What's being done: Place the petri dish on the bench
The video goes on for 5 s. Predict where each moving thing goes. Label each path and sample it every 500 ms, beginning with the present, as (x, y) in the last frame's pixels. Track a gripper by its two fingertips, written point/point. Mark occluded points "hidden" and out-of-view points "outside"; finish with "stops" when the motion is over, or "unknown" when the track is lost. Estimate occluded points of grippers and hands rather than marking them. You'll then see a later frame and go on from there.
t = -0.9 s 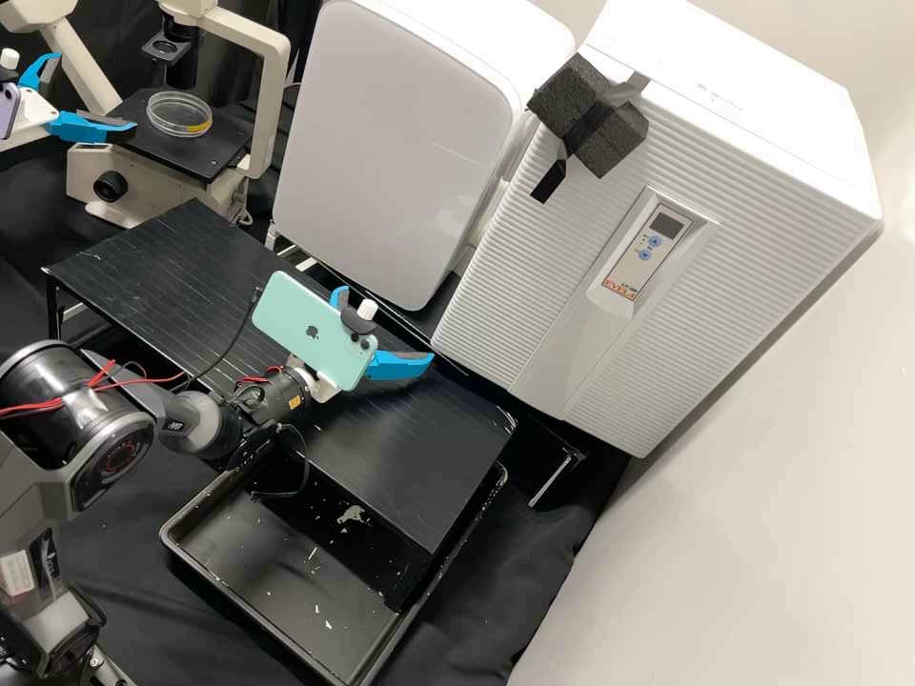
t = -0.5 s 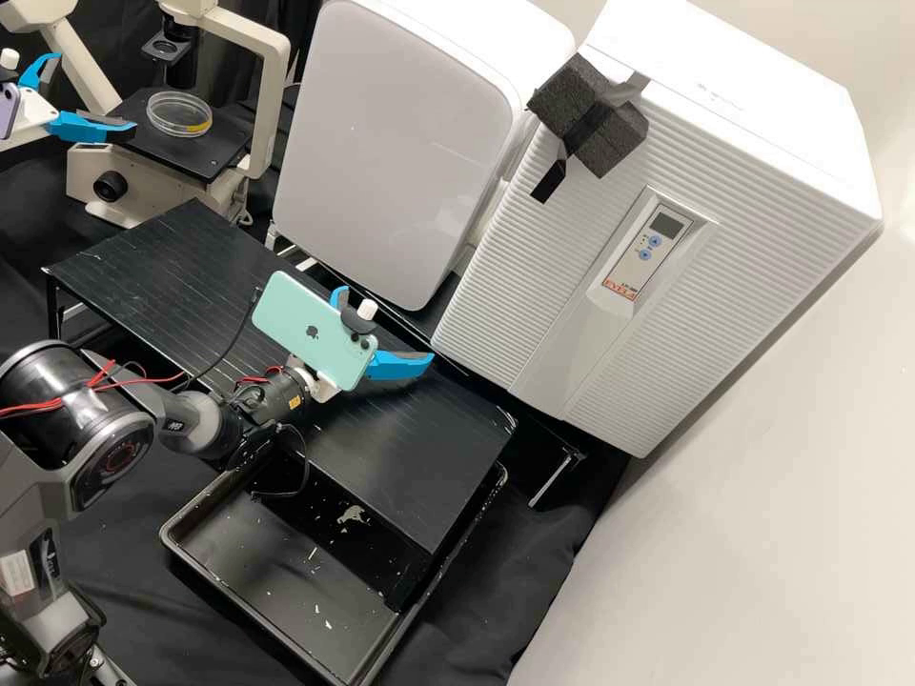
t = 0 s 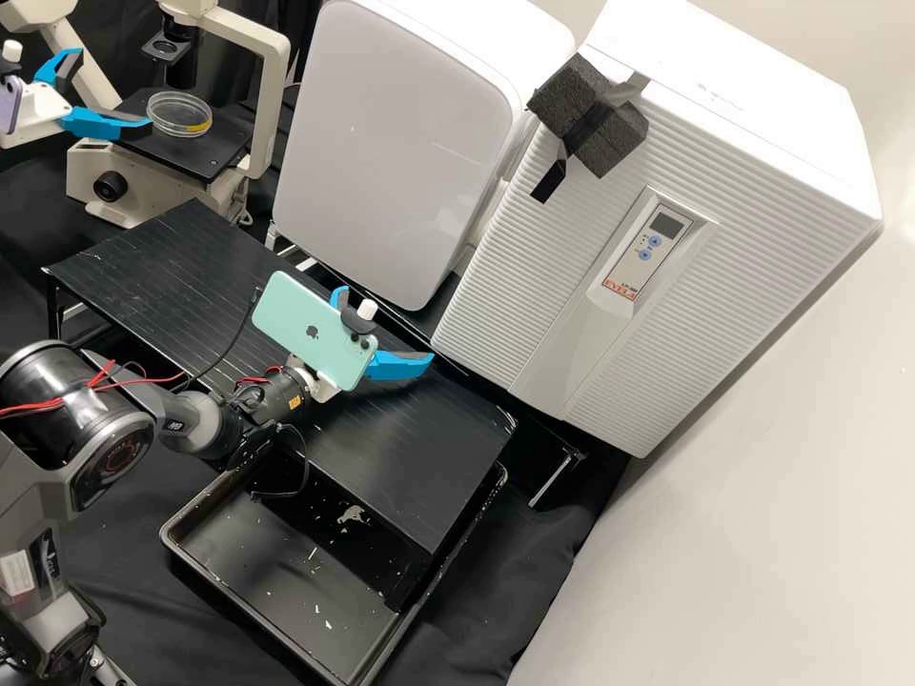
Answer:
left gripper: (83, 50)/(153, 123) (122, 84)/(186, 146) (127, 83)/(194, 139) (137, 76)/(209, 130) (138, 76)/(210, 132) (140, 76)/(211, 133) (146, 79)/(212, 133) (158, 85)/(213, 132) (164, 87)/(213, 132) (160, 96)/(206, 140) (152, 91)/(193, 136)

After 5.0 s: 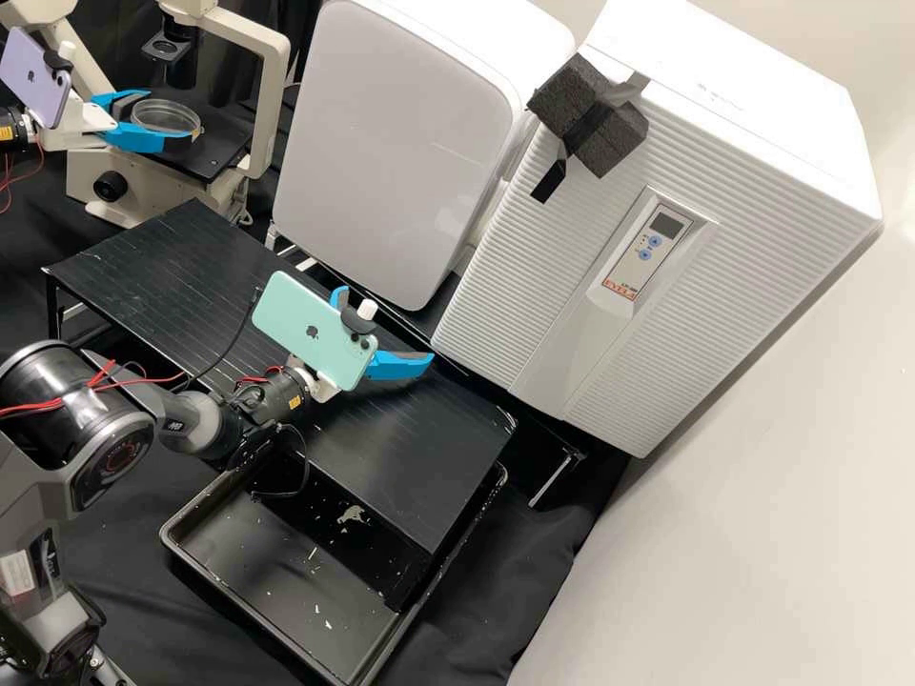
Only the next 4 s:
clear petri dish: (166, 121) (172, 151) (215, 236) (244, 306) (262, 325) stops
left gripper: (152, 91)/(193, 136) (162, 119)/(195, 166) (224, 197)/(220, 263) (260, 270)/(242, 336) (278, 289)/(262, 354) (285, 289)/(271, 353) (260, 270)/(242, 343) (228, 247)/(205, 332) (209, 233)/(183, 324)

